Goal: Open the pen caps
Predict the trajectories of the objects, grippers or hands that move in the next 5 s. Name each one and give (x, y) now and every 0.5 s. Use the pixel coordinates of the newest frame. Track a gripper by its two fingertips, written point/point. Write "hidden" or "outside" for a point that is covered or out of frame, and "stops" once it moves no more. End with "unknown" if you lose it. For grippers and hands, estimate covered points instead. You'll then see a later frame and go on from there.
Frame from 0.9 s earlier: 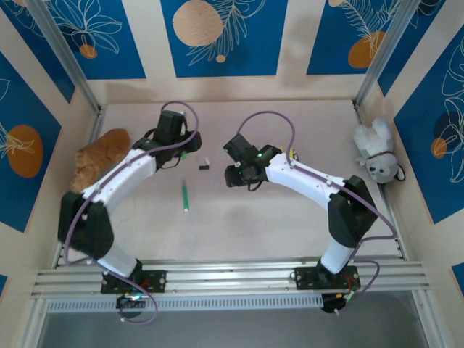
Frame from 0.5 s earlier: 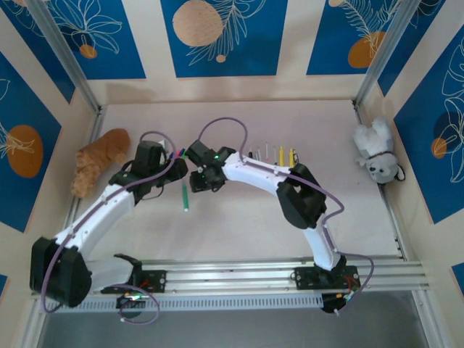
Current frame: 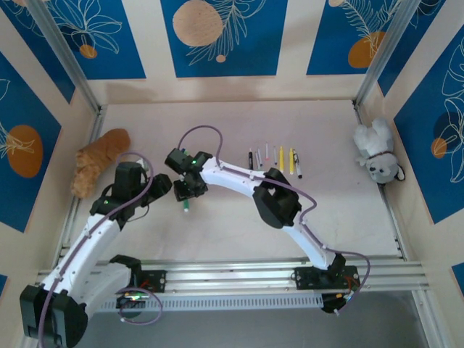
green pen: (185, 196) (186, 196) (192, 198) (202, 200) (207, 196) (212, 192) (214, 190) (214, 191) (217, 200) (239, 217) (252, 197)
robot's left gripper: (159, 186)/(168, 181) (156, 192)/(164, 186) (159, 188)/(166, 183) (169, 187)/(176, 181) (196, 177)/(205, 172) (209, 173)/(216, 169) (213, 169)/(215, 168) (214, 169)/(215, 168) (209, 171)/(211, 170) (202, 147)/(204, 146) (202, 158)/(204, 157)
robot's right gripper: (182, 198)/(192, 194) (181, 201)/(191, 198) (188, 200)/(189, 199) (211, 202)/(212, 202) (214, 198)/(214, 198) (214, 194)/(214, 194) (214, 191)/(216, 191) (209, 192)/(215, 191) (211, 202)/(213, 201) (243, 210)/(244, 210) (272, 171)/(274, 171)

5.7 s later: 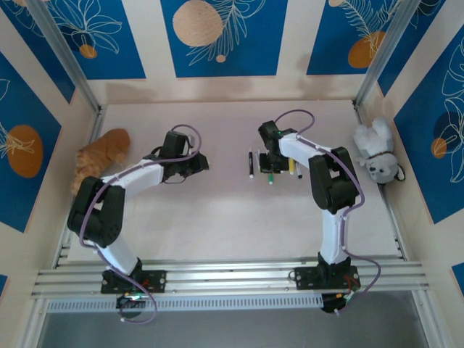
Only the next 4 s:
robot's left gripper: (205, 166)/(207, 165) (205, 165)/(207, 164) (195, 169)/(198, 168) (192, 173)/(196, 173) (185, 164)/(196, 163) (148, 153)/(176, 152) (132, 173)/(158, 173) (131, 168)/(157, 167) (133, 166)/(159, 166)
robot's right gripper: (270, 172)/(272, 172) (269, 172)/(275, 172) (266, 158)/(273, 158) (264, 163)/(271, 163) (264, 166)/(271, 165) (255, 168)/(281, 166) (271, 168)/(297, 166) (300, 169)/(326, 172) (295, 165)/(319, 166)

